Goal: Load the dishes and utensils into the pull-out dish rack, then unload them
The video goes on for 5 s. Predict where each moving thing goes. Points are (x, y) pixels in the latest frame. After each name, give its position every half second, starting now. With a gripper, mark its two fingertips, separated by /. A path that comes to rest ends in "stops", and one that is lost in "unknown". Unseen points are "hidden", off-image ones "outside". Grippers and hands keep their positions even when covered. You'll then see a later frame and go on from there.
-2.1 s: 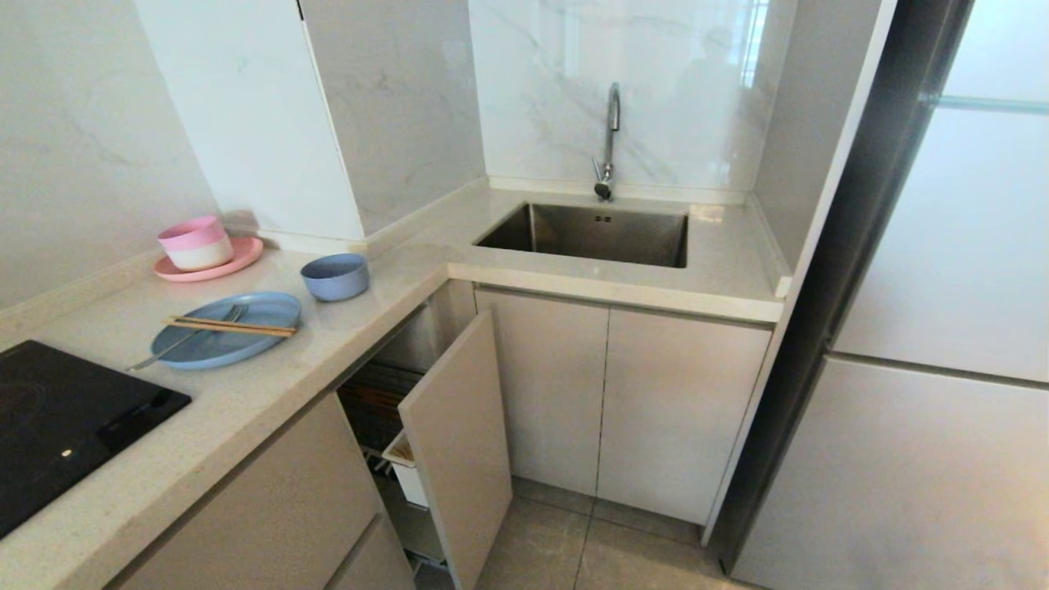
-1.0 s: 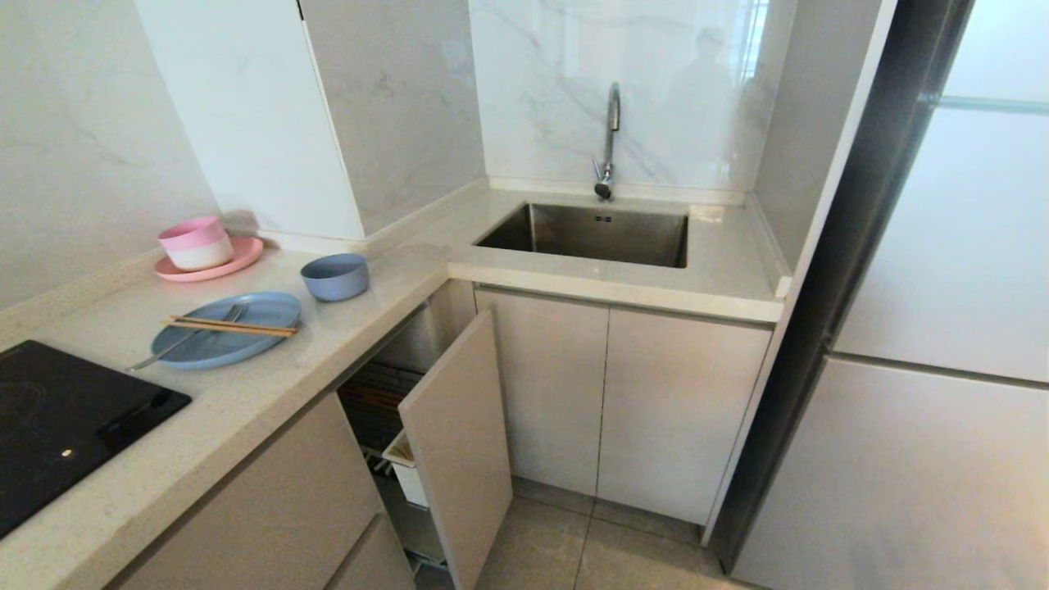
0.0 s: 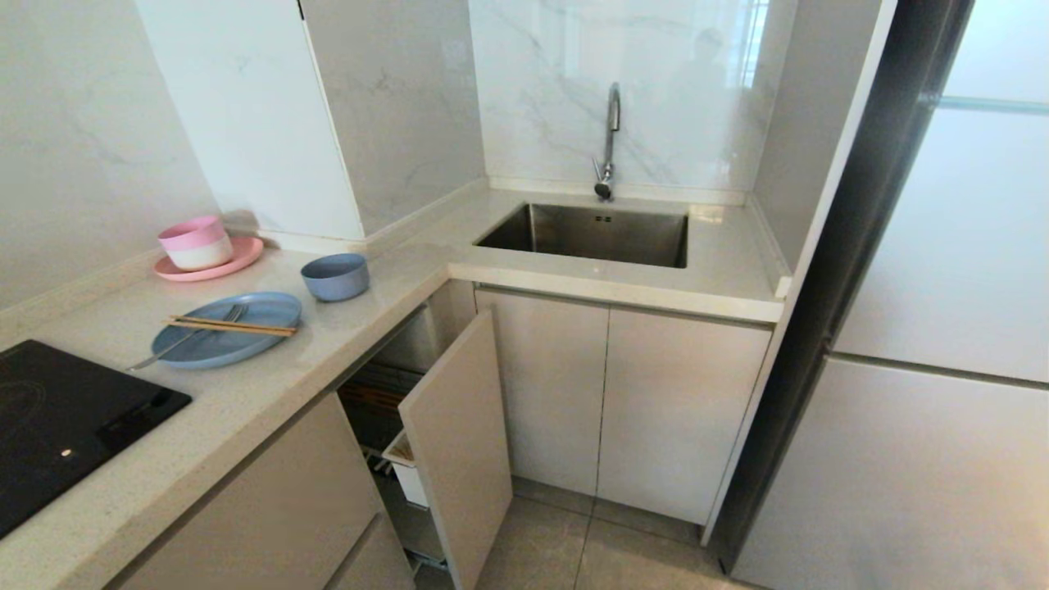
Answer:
pull-out dish rack drawer: (431, 449) (431, 449) (431, 449) (431, 449) (431, 449) (431, 449) (437, 451) (445, 453) (455, 456) (469, 460) (477, 462)
robot's left gripper: outside (315, 239)/(317, 239) (386, 327)/(387, 327) (407, 365)/(408, 366) (406, 370)/(426, 374) (403, 378)/(447, 389) (416, 393)/(466, 407) (435, 407)/(489, 421) (463, 416)/(520, 429) (482, 417)/(541, 427) (511, 422)/(572, 425)

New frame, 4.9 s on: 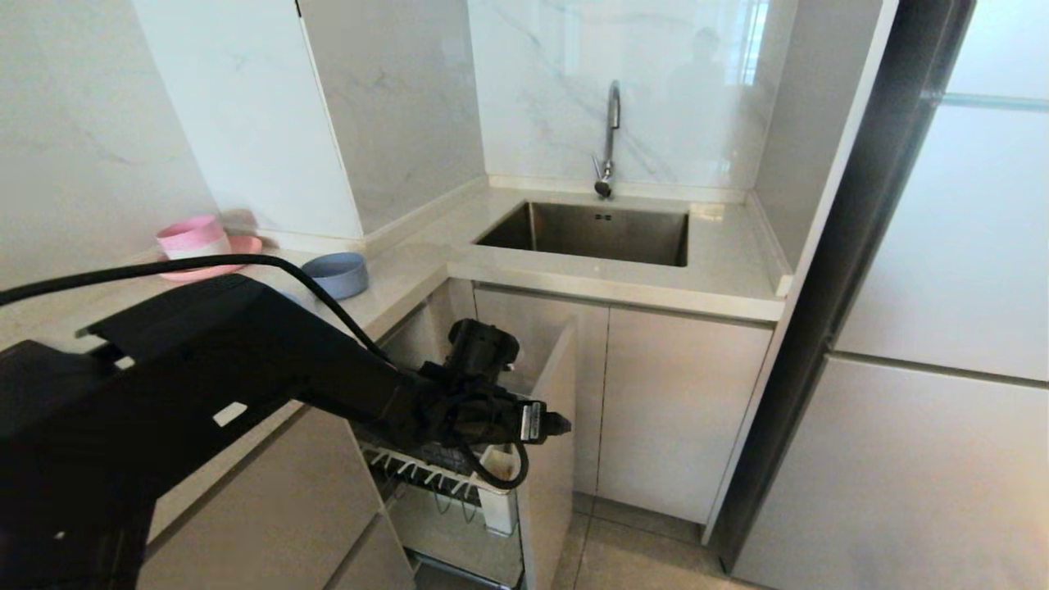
robot's left gripper: (507, 421)/(568, 424) (526, 429)/(588, 432) (543, 441)/(607, 443) (559, 450)/(625, 452) (568, 456)/(637, 459) (544, 434)/(614, 442) (531, 417)/(603, 426) (533, 373)/(574, 376) (473, 276)/(475, 276) (108, 154)/(110, 154) outside

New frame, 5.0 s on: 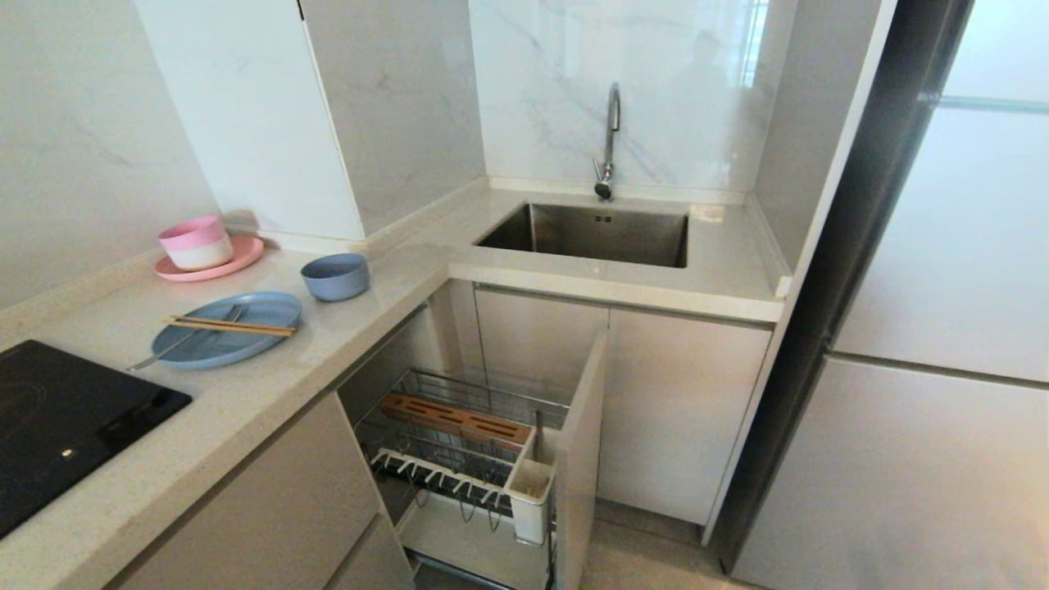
pull-out dish rack drawer: (495, 467) (495, 467) (495, 467) (495, 467) (493, 456) (491, 445) (489, 430) (485, 409) (480, 385) (474, 362) (465, 338)
blue bowl: (334, 275) (334, 275) (334, 275) (334, 275) (324, 263) (313, 250) (296, 232) (261, 201) (216, 166) (155, 126) (80, 82)
robot's left gripper: outside (87, 565)/(90, 565) outside outside stops

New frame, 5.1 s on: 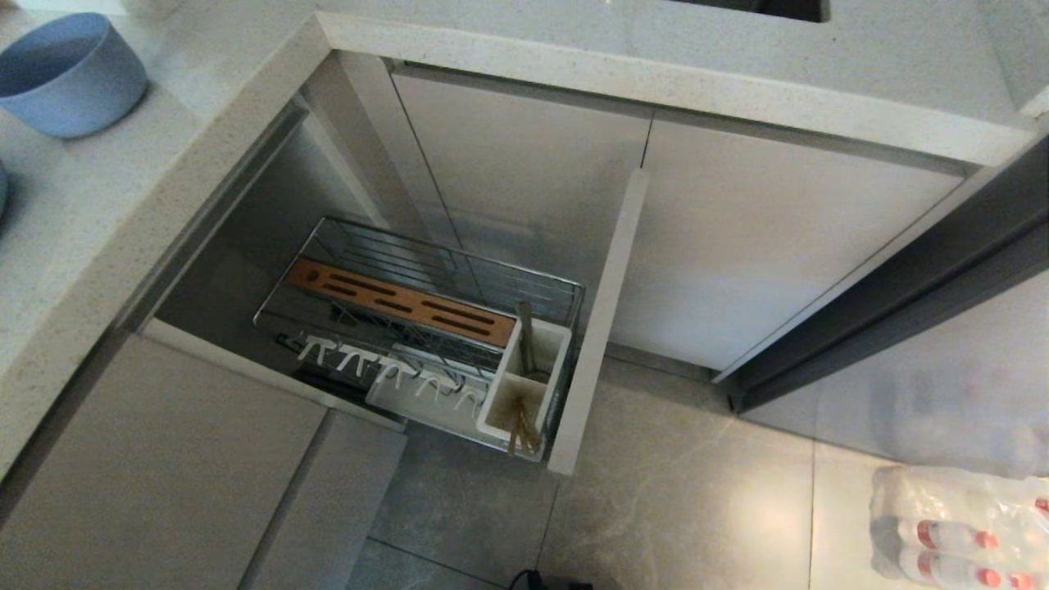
blue bowl: (69, 75) (44, 62) (43, 61) (41, 61) (39, 61) (39, 61) (39, 61) (39, 62) (36, 66) (31, 69) (28, 72)
robot's left gripper: outside outside outside outside outside outside outside outside outside/(104, 2) outside/(108, 4) (21, 39)/(83, 15)

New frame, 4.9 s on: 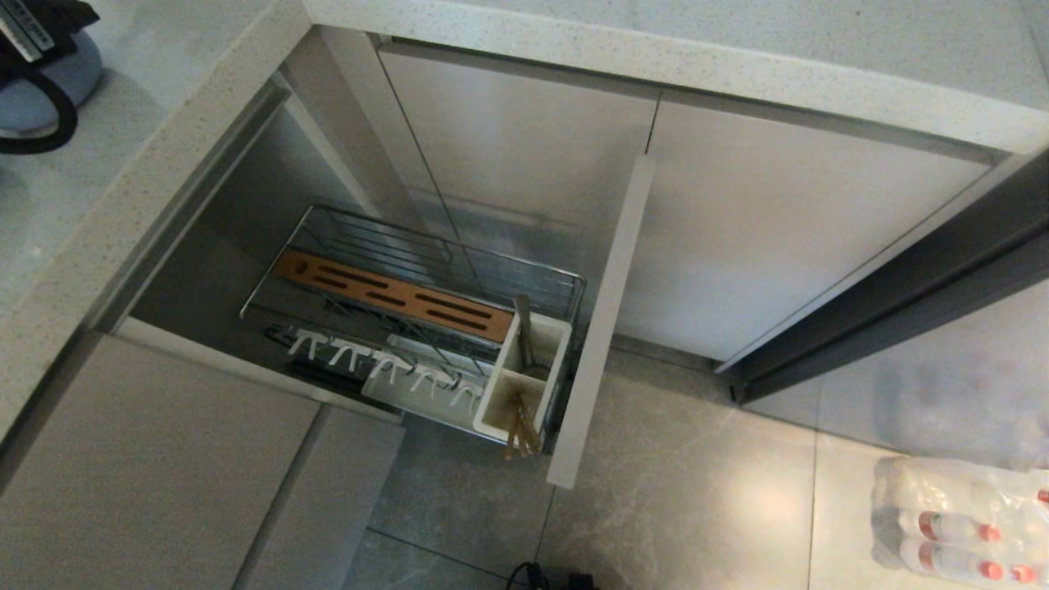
blue bowl: (29, 70) (21, 83) (16, 69) (2, 16) hidden (187, 62) (249, 98) (342, 151) (425, 198) (434, 222) (436, 231)
robot's left gripper: (17, 40)/(87, 13) (49, 26)/(53, 24) outside outside outside outside (335, 29)/(336, 25) (405, 117)/(406, 115) (421, 147)/(422, 145) (433, 177)/(434, 175) (432, 189)/(433, 187)

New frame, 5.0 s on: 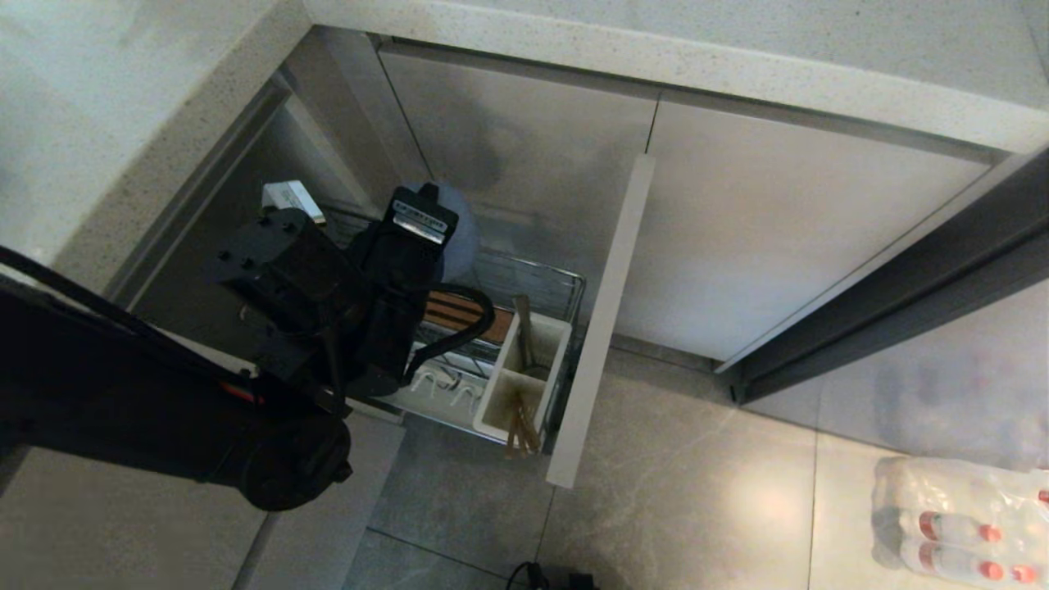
blue bowl: (436, 231) (438, 248) (438, 259) (445, 242) (438, 231) (435, 231) (436, 238) (433, 248) (436, 257) (442, 263) (443, 268)
robot's left gripper: (432, 189)/(433, 187) (436, 208)/(437, 206) (435, 219)/(436, 217) (441, 204)/(442, 202) (432, 194)/(433, 192) (436, 190)/(437, 189) (440, 201)/(440, 199) (443, 213)/(444, 211) (447, 225)/(448, 223) (442, 232)/(450, 216) (429, 243)/(451, 202)

